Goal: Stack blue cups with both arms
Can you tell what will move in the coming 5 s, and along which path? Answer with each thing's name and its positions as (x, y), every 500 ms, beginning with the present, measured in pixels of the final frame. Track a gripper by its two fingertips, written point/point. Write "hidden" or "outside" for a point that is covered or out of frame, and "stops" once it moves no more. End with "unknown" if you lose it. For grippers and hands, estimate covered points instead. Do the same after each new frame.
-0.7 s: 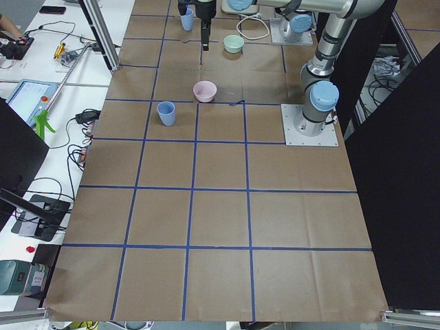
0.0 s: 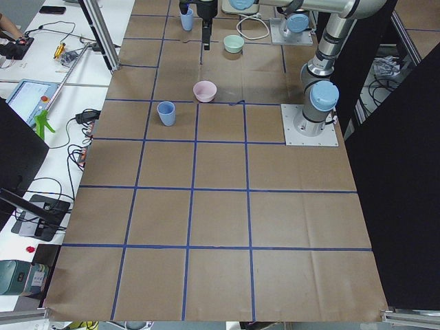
blue cup: (167, 113) (167, 113) (167, 113) (167, 113) (167, 113) (168, 112) (168, 100) (168, 87) (172, 77) (177, 67) (178, 61)
blue cup: (187, 19) (187, 19) (187, 19) (187, 19) (187, 19) (187, 19) (185, 12) (182, 6) hidden hidden hidden
right gripper: (206, 50)/(206, 47) (193, 66)/(193, 62) (181, 82)/(180, 78) (168, 98)/(166, 94) (168, 105)/(166, 101) (170, 109)/(168, 105) (169, 96)/(168, 92) (168, 83)/(168, 79) (173, 72)/(172, 68) (177, 62)/(177, 58) (181, 55)/(181, 51)

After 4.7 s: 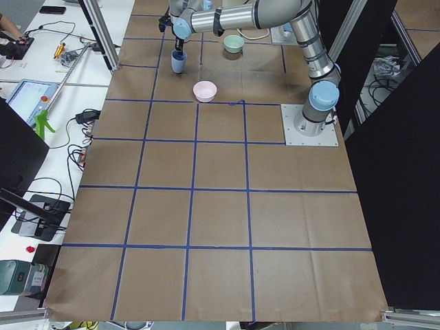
blue cup: hidden hidden hidden hidden (175, 17) (174, 31) (174, 42) (175, 47) (175, 50) stops
left gripper: outside outside outside outside (177, 8)/(177, 4) (176, 23)/(177, 20) (176, 34)/(177, 31) (175, 33)/(177, 30) (173, 20)/(175, 18) (172, 10)/(174, 8) outside
right gripper: (179, 57)/(179, 54) (182, 52)/(182, 49) (184, 48)/(184, 44) (193, 46)/(194, 43) (206, 47)/(207, 44) (212, 47)/(212, 44) stops

